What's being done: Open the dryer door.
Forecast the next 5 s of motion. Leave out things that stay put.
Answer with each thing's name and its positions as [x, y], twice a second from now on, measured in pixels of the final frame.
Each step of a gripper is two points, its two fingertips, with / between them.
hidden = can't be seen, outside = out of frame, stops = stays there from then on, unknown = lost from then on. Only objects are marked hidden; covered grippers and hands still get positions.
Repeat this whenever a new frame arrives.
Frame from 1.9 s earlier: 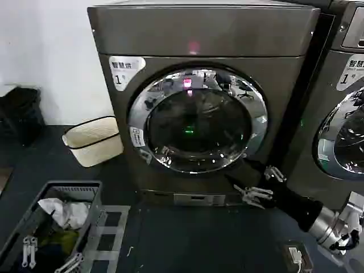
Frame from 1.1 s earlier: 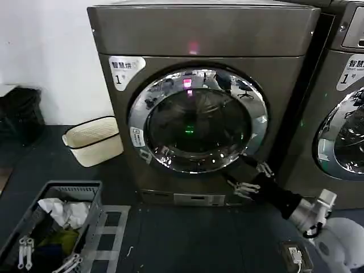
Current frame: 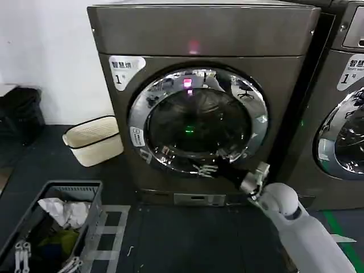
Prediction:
left gripper: [40, 224]/[86, 238] [38, 225]/[86, 238] [36, 225]/[85, 238] [36, 225]/[85, 238] [35, 225]/[85, 238] [35, 225]/[84, 238] [35, 225]/[84, 238] [33, 225]/[83, 237] stops
right gripper: [203, 147]/[184, 162] [191, 140]/[172, 152] [183, 136]/[166, 148] [177, 135]/[160, 147] [170, 134]/[152, 146] [161, 135]/[143, 147] [155, 135]/[138, 148] [147, 135]/[131, 147] [143, 134]/[127, 148] [139, 135]/[124, 151] [136, 138]/[121, 155]

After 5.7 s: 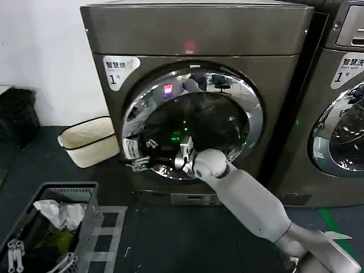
round chrome and glass dryer door: [193, 124] [194, 129] [195, 134] [196, 139] [197, 146] [203, 152] [204, 152] [211, 159] [229, 175] [255, 186] [301, 189]
left gripper: [32, 222]/[81, 234] [34, 212]/[82, 221] [35, 202]/[82, 208] [51, 173]/[87, 188] [69, 150]/[98, 166] [100, 140]/[122, 160] [133, 143]/[154, 170] [165, 143]/[180, 176] [193, 144]/[209, 179] [225, 145]/[239, 181] [254, 145]/[267, 183]
right gripper: [132, 142]/[118, 162] [135, 148]/[121, 169] [138, 154]/[123, 177] [145, 161]/[131, 188] [152, 171]/[138, 203] [168, 170]/[153, 202] [205, 160]/[191, 189] [270, 161]/[255, 180] [339, 180]/[330, 201] outside outside

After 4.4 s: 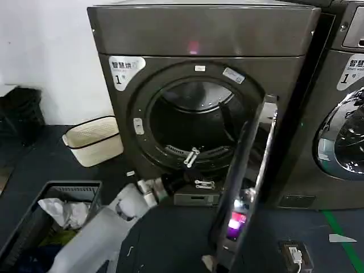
round chrome and glass dryer door: [246, 185] [292, 189] [318, 183] [324, 176] stops
left gripper: [219, 145]/[234, 180] [248, 145]/[262, 183] [269, 143]/[285, 181] [283, 139]/[299, 174] [276, 145]/[293, 177] [249, 155]/[266, 188] [184, 162]/[205, 197] [115, 183]/[141, 196] [77, 200]/[101, 212] [57, 227]/[80, 224] [41, 243]/[64, 220]

